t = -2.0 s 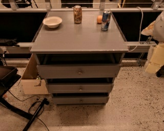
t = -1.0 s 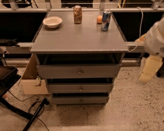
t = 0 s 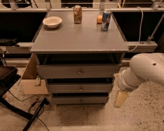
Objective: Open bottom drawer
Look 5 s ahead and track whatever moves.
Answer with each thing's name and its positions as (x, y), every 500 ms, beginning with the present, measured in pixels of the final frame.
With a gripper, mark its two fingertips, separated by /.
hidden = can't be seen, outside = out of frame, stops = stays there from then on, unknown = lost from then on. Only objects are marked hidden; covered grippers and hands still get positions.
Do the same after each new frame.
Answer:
robot gripper with yellow fingers: (117, 106)/(115, 75) (115, 107)/(112, 76) (109, 112)/(107, 84) (105, 117)/(103, 92) (105, 120)/(103, 96) (103, 120)/(102, 97) (100, 120)/(98, 99) (97, 117)/(97, 98) (97, 115)/(97, 97) (97, 113)/(97, 96) (98, 112)/(97, 95)

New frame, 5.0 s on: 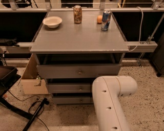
gray drawer with round knob: (81, 99) (81, 99) (81, 99) (81, 100) (81, 101) (81, 102) (81, 103) (81, 105) (81, 105) stops
robot gripper with yellow fingers: (98, 112)/(97, 95) (95, 110)/(95, 96) (96, 106)/(96, 99) (96, 103)/(96, 100) (96, 104)/(96, 101) (97, 105)/(97, 103) (98, 107)/(98, 105) (99, 110)/(99, 108) (99, 111)/(99, 109) stops

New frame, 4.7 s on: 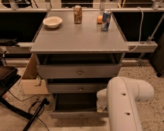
robot gripper with yellow fingers: (99, 112)/(99, 110) (99, 112)/(99, 110) (99, 116)/(99, 106) (99, 121)/(99, 102) (100, 123)/(100, 104) (102, 125)/(102, 108) (103, 121)/(102, 112) (103, 119)/(102, 113) (103, 118)/(102, 113) (103, 117)/(102, 113) (103, 117)/(102, 112)

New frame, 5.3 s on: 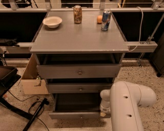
robot gripper with yellow fingers: (102, 116)/(102, 112) (102, 116)/(102, 112) (102, 115)/(102, 112) (102, 116)/(102, 111) (101, 120)/(101, 108) (101, 124)/(101, 104) (100, 125)/(100, 104) (100, 126)/(99, 105) (100, 125)/(99, 105) (100, 125)/(99, 104) (100, 127)/(99, 106)

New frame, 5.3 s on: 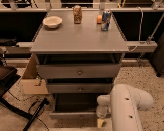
robot gripper with yellow fingers: (99, 128)/(99, 107) (99, 124)/(99, 110) (99, 119)/(99, 113) (98, 118)/(98, 113) (98, 117)/(98, 113) (98, 117)/(98, 112) (98, 116)/(98, 112) stops

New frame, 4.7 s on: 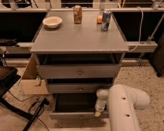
robot gripper with yellow fingers: (97, 116)/(97, 112) (96, 116)/(97, 112) (96, 116)/(97, 112) (96, 119)/(96, 110) (96, 123)/(96, 104) (96, 124)/(96, 103) (96, 123)/(96, 103) (97, 121)/(97, 106) (97, 119)/(97, 109) (97, 117)/(97, 110) (97, 116)/(97, 112)

